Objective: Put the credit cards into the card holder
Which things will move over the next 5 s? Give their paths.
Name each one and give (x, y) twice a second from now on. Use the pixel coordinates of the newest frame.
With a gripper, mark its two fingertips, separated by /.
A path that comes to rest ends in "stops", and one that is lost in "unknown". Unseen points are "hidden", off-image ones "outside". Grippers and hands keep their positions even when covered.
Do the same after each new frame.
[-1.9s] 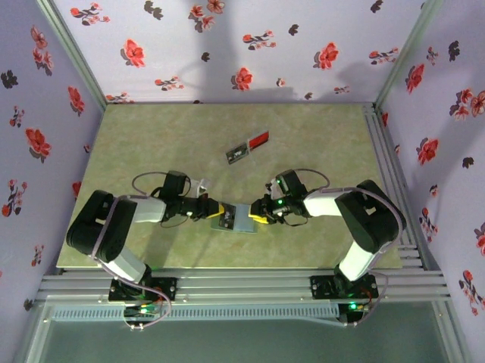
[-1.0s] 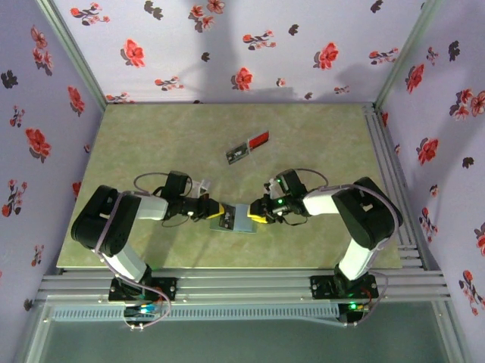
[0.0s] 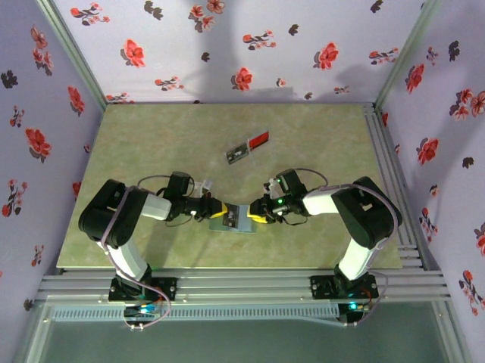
black VIP card: (230, 216) (229, 215) (230, 215) (234, 216) (238, 217) stops
robot's left gripper: (227, 211)/(227, 210) (225, 210)/(231, 206) (224, 210)/(227, 208) (226, 211)/(228, 210) (233, 213)/(235, 212) stops

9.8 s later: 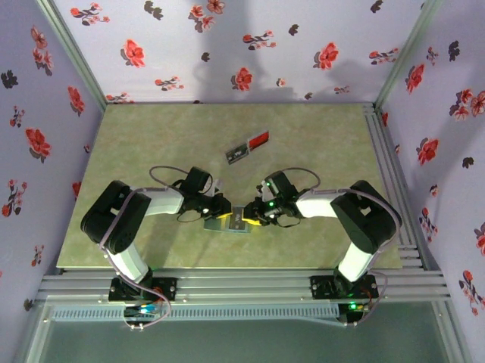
black credit card: (237, 154) (237, 154) (237, 154) (237, 154) (237, 154) (237, 154) (237, 154) (237, 154) (237, 154) (237, 154) (246, 159)
robot's left gripper: (231, 213)/(233, 212) (231, 213)/(234, 211) (225, 213)/(232, 210) (208, 208)/(215, 206) (200, 219)/(207, 217) (191, 210)/(195, 208) (182, 205)/(187, 202) (188, 208)/(197, 202) (195, 173)/(207, 166) (212, 144)/(225, 137) (235, 152)/(246, 145)
robot's right gripper: (243, 218)/(247, 220) (242, 217)/(244, 218) (241, 216)/(241, 216) (240, 215)/(243, 217) (229, 210)/(236, 214) (215, 209)/(225, 215) (228, 172)/(240, 178) (256, 153)/(267, 162) (258, 149)/(268, 159) (267, 152)/(279, 162) (271, 156)/(284, 167)

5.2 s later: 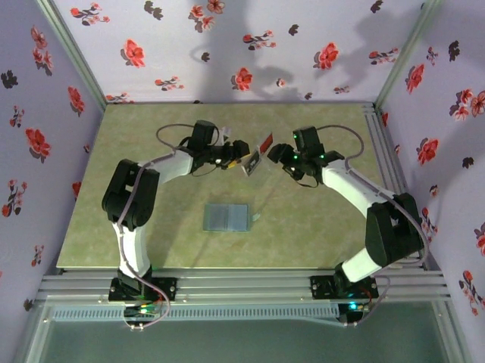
black credit card: (252, 163) (264, 169) (262, 169) (260, 168) stops
robot's left gripper: (241, 160)/(251, 153) (244, 165)/(254, 157) (245, 168)/(253, 160) (249, 172)/(257, 165) (248, 172)/(257, 165) (242, 170)/(250, 162) (242, 170)/(250, 162) (244, 170)/(248, 166) stops
robot's right gripper: (272, 157)/(285, 168) (264, 159)/(275, 169) (257, 159)/(266, 168) (257, 161)/(261, 165) (258, 161)/(261, 164) (258, 160)/(261, 164) (259, 159)/(264, 164) (250, 161)/(258, 169) (253, 162)/(257, 167) (254, 162)/(257, 165) (261, 164)/(261, 164)

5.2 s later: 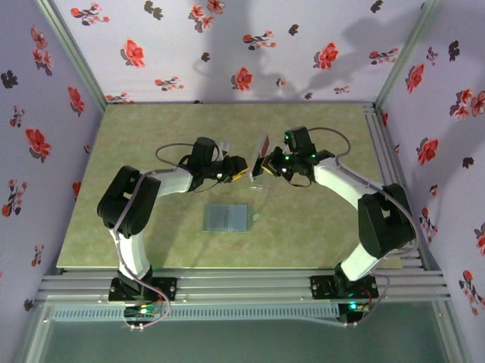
black credit card: (259, 166) (268, 172) (245, 201) (234, 216) (232, 217) (231, 217) (229, 216) (230, 216) (229, 216) (226, 213) (225, 214)
robot's left gripper: (245, 172)/(250, 167) (239, 160)/(246, 154) (209, 191)/(217, 185) (205, 209)/(212, 205) (203, 220)/(209, 217) (205, 222)/(207, 221) stops
robot's right gripper: (264, 166)/(264, 166) (272, 172)/(272, 172) (247, 204)/(247, 204) (237, 216)/(237, 216) (236, 217)/(236, 217) (236, 218)/(236, 218) (234, 216)/(235, 217) (235, 216)/(237, 217) (236, 215)/(236, 215) (232, 213)/(233, 213) (235, 214)/(238, 215)

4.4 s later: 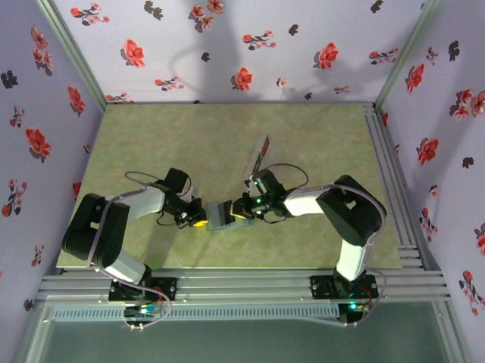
robot's left gripper: (206, 222)/(207, 222) (206, 222)/(207, 222) (206, 222)/(207, 222) (206, 222)/(207, 222) (206, 222)/(207, 222) (206, 222)/(207, 222) (207, 222)/(208, 221) (207, 222)/(208, 221) (204, 216)/(206, 215) (197, 202)/(203, 200) (195, 203)/(202, 200)
robot's right gripper: (232, 212)/(233, 213) (234, 214)/(237, 215) (235, 218)/(235, 218) (229, 218)/(231, 218) (230, 212)/(237, 213) (228, 214)/(230, 214) (225, 215)/(227, 215) (224, 215)/(230, 214) (243, 199)/(253, 198) (271, 157)/(289, 164) (255, 139)/(268, 146)

